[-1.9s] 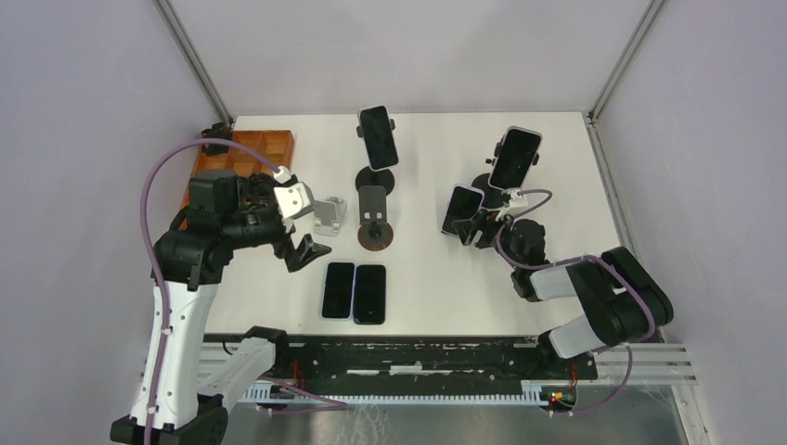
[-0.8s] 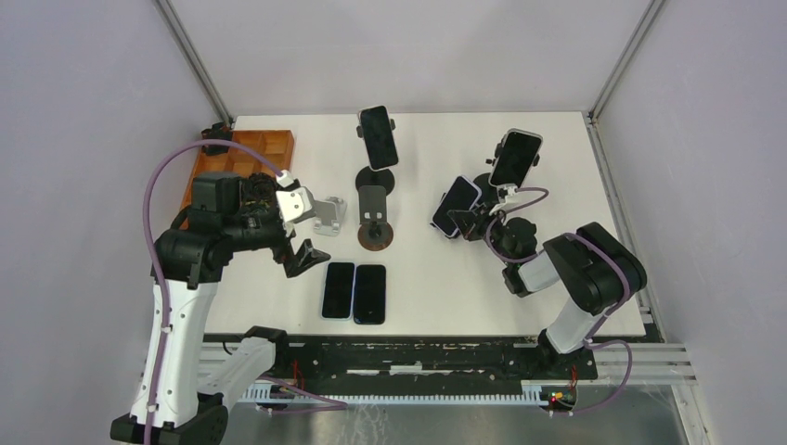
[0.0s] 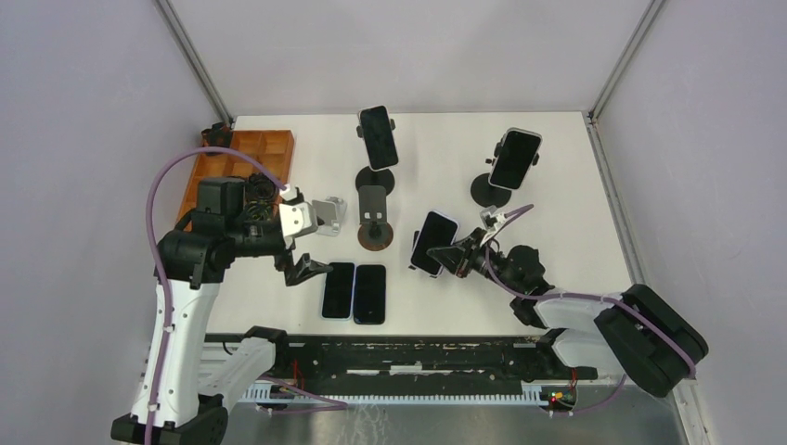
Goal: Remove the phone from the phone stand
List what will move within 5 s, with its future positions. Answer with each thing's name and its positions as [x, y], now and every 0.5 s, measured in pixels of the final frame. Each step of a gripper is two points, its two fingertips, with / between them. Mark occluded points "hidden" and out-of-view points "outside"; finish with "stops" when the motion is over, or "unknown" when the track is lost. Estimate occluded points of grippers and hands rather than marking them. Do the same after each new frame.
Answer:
phone in lilac case: [434, 242] [402, 256] [371, 258] [349, 259] [356, 258] [370, 267] [397, 275] [416, 286] [411, 296] stops
black folding phone stand: [429, 254] [400, 268] [365, 271] [341, 273] [341, 276] [335, 285] [332, 288] stops
robot's left gripper: [324, 224]/[333, 266] [334, 227]/[338, 267] [334, 227]/[337, 264] [333, 249]/[333, 254] [334, 253]/[334, 257] [329, 264]/[329, 267] stops
robot's right gripper: [428, 250]/[430, 248] [397, 264]/[397, 261] [352, 269]/[351, 266] [344, 269]/[343, 266] [352, 267]/[350, 263] [364, 246]/[363, 244] [408, 232]/[408, 230] [409, 278]/[411, 277] [400, 278]/[401, 279] [404, 253]/[427, 256] [381, 260]/[392, 246]

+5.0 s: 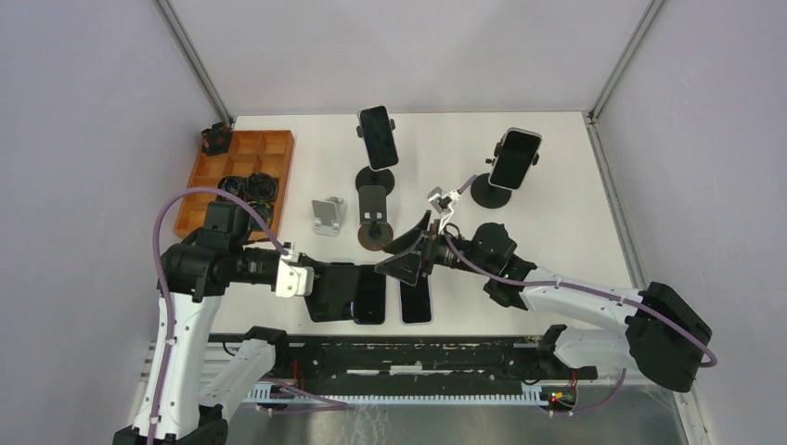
black folding phone stand: [331, 291] [328, 295] [358, 271] [401, 241] [414, 232] [418, 225] stops
black phone in clear case: [379, 138] [379, 138] [379, 138] [379, 138] [379, 138] [379, 138] [379, 138] [379, 138] [368, 142] [365, 132] [374, 113]
black round-base clamp stand: [375, 162] [375, 162] [375, 162] [375, 162] [375, 162] [375, 162] [375, 162] [375, 162] [373, 165] [367, 158] [366, 141]
robot's left gripper: [331, 268]/[330, 271] [331, 270]/[330, 274] [333, 247]/[328, 291] [331, 246]/[328, 292] [329, 247]/[326, 293] [329, 245]/[328, 291] [328, 224]/[336, 267] [324, 226]/[333, 270] [324, 227]/[333, 271] [324, 226]/[333, 270] [314, 182]/[336, 217]
robot's right gripper: [376, 265]/[383, 247] [340, 281]/[338, 271] [363, 265]/[363, 264] [408, 227]/[408, 227] [415, 213]/[415, 213] [414, 220]/[422, 203] [402, 169]/[420, 147] [381, 147]/[399, 137] [374, 146]/[376, 145] [371, 141]/[371, 141] [376, 111]/[376, 111]

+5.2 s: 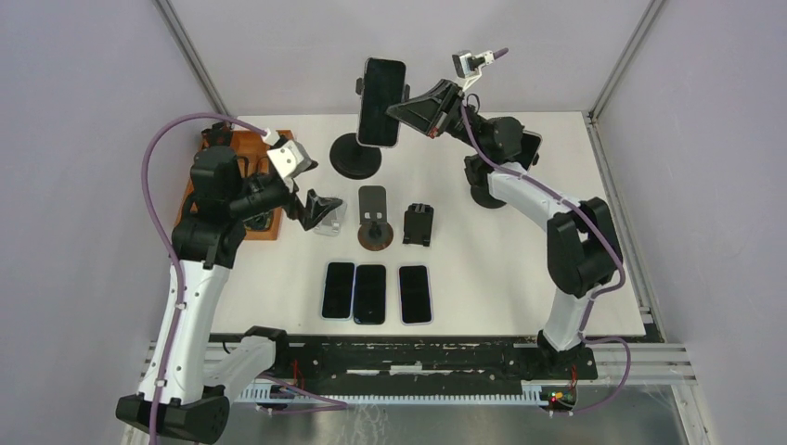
black phone in clear case: [381, 102] [351, 156] [343, 187] [342, 223] [341, 251] [339, 260] [338, 271] [338, 278] [345, 270] [369, 257] [406, 263]
black round-base clamp stand: [366, 130] [330, 189] [317, 203] [313, 227] [311, 246] [311, 252] [306, 256] stops
robot's left gripper: [318, 165]/[341, 199] [336, 149]/[349, 193] [339, 182]/[341, 191] [340, 208]/[341, 220] [339, 239]/[338, 251] [336, 244]/[336, 256] [332, 252]/[332, 264] [334, 259]/[333, 271] [338, 257]/[337, 269] [336, 259]/[335, 271] [329, 273]/[327, 284]
robot's right gripper: [386, 108]/[386, 108] [358, 158]/[358, 158] [349, 191]/[348, 191] [366, 206]/[355, 187] [371, 214]/[360, 182] [353, 236]/[344, 217] [346, 242]/[342, 234] [349, 257]/[347, 253] [354, 239]/[354, 235] [380, 212]/[379, 208] [426, 164]/[426, 160]

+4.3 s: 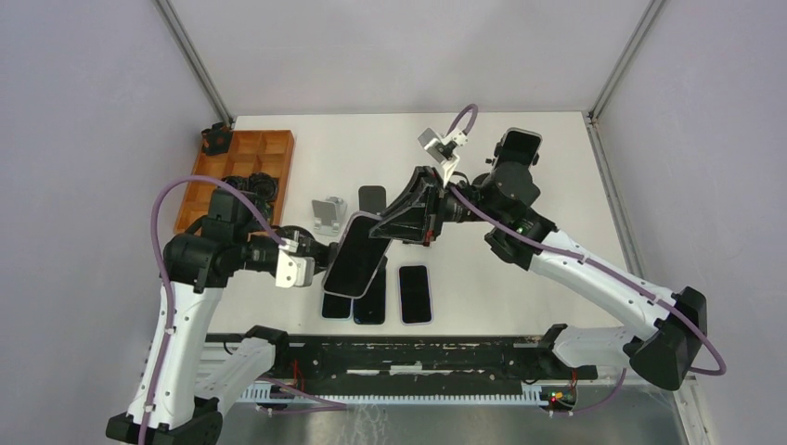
black phone in clear case: [357, 254] [394, 261] [432, 268] [448, 277] [448, 286] [452, 284] [451, 285] [436, 289] [430, 294] stops
robot's left gripper: [339, 252]/[338, 264] [330, 272]/[328, 283] [329, 269]/[327, 280] [330, 268]/[328, 279] [331, 267]/[330, 279] [331, 268]/[329, 280] [330, 270]/[329, 281] [331, 269]/[329, 280] [332, 268]/[331, 279] [333, 265]/[332, 277] [327, 265]/[325, 276]
robot's right gripper: [371, 225]/[370, 222] [412, 177]/[411, 172] [433, 216]/[435, 214] [451, 266]/[454, 265] [444, 260]/[446, 259] [452, 252]/[472, 246] [451, 277]/[476, 271] [426, 289]/[448, 281] [405, 248]/[428, 235] [363, 249]/[367, 227] [336, 281]/[337, 256]

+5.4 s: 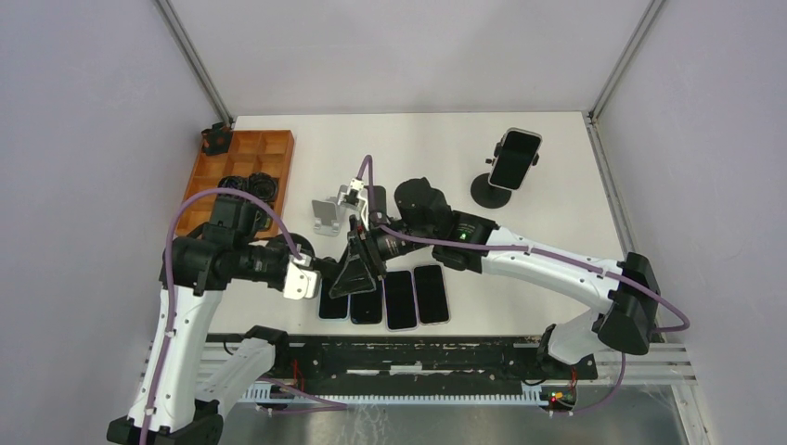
black round-base clamp stand: [314, 263] [314, 260] [316, 263] [326, 258] [354, 187] [381, 138] [387, 149] [386, 156] stops
robot's left gripper: [325, 264]/[323, 275] [323, 264]/[321, 275] [337, 257]/[336, 269] [342, 237]/[339, 280] [332, 198]/[342, 246] [323, 194]/[338, 241] [325, 200]/[339, 245] [327, 205]/[339, 250] [324, 200]/[338, 244] [320, 190]/[336, 232] [319, 194]/[335, 237]
robot's right gripper: [330, 291]/[333, 276] [331, 289]/[331, 282] [340, 275]/[339, 266] [336, 262]/[335, 253] [364, 173]/[366, 168] [373, 120]/[378, 118] [378, 138]/[382, 137] [373, 149]/[388, 144] [398, 119]/[422, 108] [502, 136]/[536, 132] [507, 149]/[536, 151]

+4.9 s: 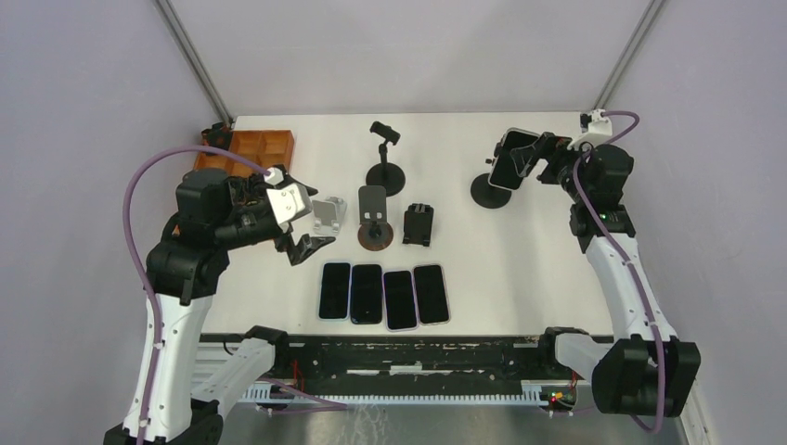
black phone in clear case: [515, 159] [501, 150] [494, 153] [491, 152] [481, 139] [448, 170] [390, 218] [369, 233] [370, 254] [366, 267] [363, 275]
black round-base clamp stand: [500, 178] [495, 171] [496, 170] [488, 177] [472, 167] [435, 205] [386, 254] [369, 267] [360, 282] [353, 293] [348, 300]
robot's left gripper: [319, 192]/[336, 236] [321, 198]/[336, 241] [329, 201]/[341, 242] [332, 206]/[344, 247] [337, 205]/[346, 249] [344, 194]/[353, 237] [366, 190]/[370, 234] [368, 212]/[369, 235] [365, 229]/[364, 244] [361, 246]/[358, 260] [359, 250]/[357, 264]
robot's right gripper: [514, 150]/[545, 153] [506, 139]/[522, 139] [503, 145]/[506, 145] [503, 145]/[507, 146] [496, 126]/[499, 126] [471, 123]/[471, 121] [383, 183]/[382, 181] [354, 198]/[353, 195] [362, 218]/[358, 206] [377, 243]/[367, 203] [366, 252]/[360, 236]

